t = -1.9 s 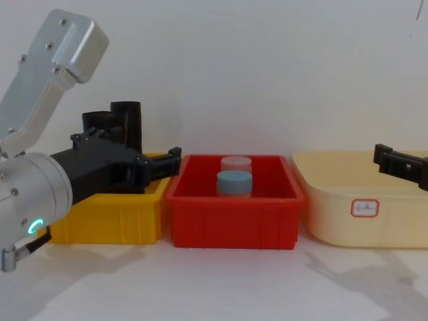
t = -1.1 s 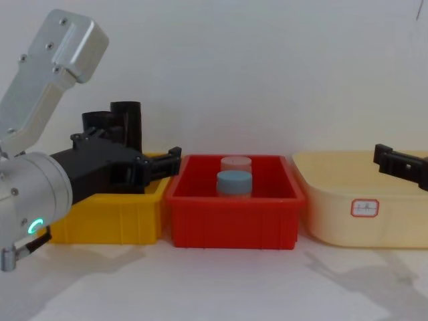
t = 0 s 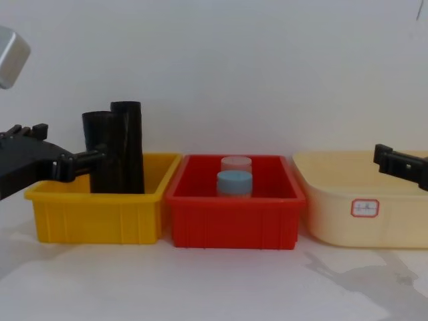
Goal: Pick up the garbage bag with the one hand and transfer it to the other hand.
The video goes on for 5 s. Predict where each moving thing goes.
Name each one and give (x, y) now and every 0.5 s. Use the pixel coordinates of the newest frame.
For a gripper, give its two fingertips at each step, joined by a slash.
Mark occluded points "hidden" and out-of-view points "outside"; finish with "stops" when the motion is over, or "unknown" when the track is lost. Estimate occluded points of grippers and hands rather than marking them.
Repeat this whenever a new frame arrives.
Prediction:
black garbage bag roll: (107, 169) (107, 169) (107, 169) (107, 169) (107, 169) (105, 168) (105, 157) (117, 116) (156, 71) (206, 78) (232, 98)
robot's left gripper: (47, 127)/(103, 148) (51, 132)/(103, 153) (60, 136)/(108, 157) (71, 133)/(116, 152) (83, 131)/(126, 148) (95, 133)/(125, 144) (100, 128)/(120, 135) (112, 77)/(132, 86) (154, 16)/(175, 25) (208, 35)/(228, 44) (233, 58)/(252, 66)

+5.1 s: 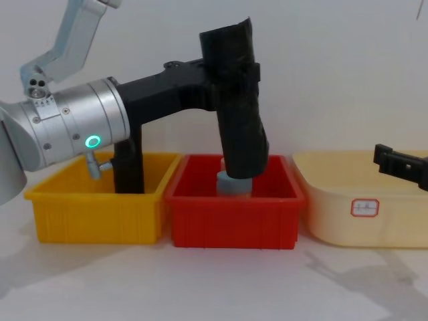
black garbage bag roll: (237, 102) (248, 104) (250, 105) (252, 105) (252, 105) (252, 105) (252, 105) (252, 105) (253, 104) (278, 100) (334, 90)
robot's left gripper: (238, 59)/(257, 67) (249, 61)/(269, 69) (253, 61)/(272, 70) (254, 62)/(273, 70) (254, 62)/(273, 70) (254, 62)/(273, 70) (254, 62)/(273, 70) (254, 62)/(273, 70) (254, 61)/(273, 70) (251, 60)/(278, 72) (243, 57)/(285, 76)
robot's right gripper: (375, 153)/outside (362, 147)/(421, 136) (318, 144)/(372, 127) (275, 145)/(327, 127) (249, 151)/(299, 132) (237, 153)/(286, 134) (232, 149)/(279, 131) (226, 150)/(271, 133) (230, 150)/(256, 140) (242, 145)/(267, 136) (285, 133)/(310, 125)

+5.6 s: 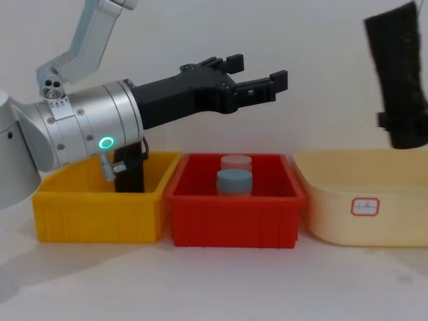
black garbage bag roll: (403, 79) (405, 122) (408, 165) (411, 191) (413, 191) stops
toothpick jar with blue lid: (234, 197) (234, 197) (234, 197) (234, 197) (234, 197) (234, 197) (234, 197) (234, 197) (234, 197) (235, 197) (239, 186)
robot's left gripper: (243, 57)/(285, 76) (243, 57)/(285, 76) (243, 57)/(285, 76) (233, 59)/(275, 77) (178, 66)/(220, 83) (108, 78)/(152, 95) (72, 85)/(118, 102) (61, 87)/(108, 103) (58, 87)/(105, 104) stops
robot's right gripper: (376, 119)/(402, 111) outside outside (392, 94)/outside (329, 106)/(373, 90) (274, 115)/(314, 100) (242, 133)/(279, 119) (229, 153)/(264, 140) (216, 170)/(251, 157) (212, 180)/(245, 166) (219, 173)/(241, 162)

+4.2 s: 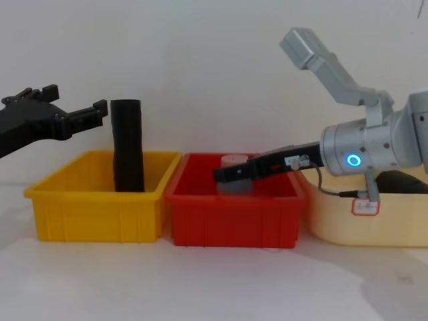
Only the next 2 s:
toothpick jar with blue lid: (234, 197) (235, 197) (243, 175) (284, 126) (347, 127)
robot's right gripper: (214, 175)/(248, 162) (214, 180)/(242, 167) (224, 158)/(246, 148) (262, 97)/(285, 88) (333, 98)/(358, 88)

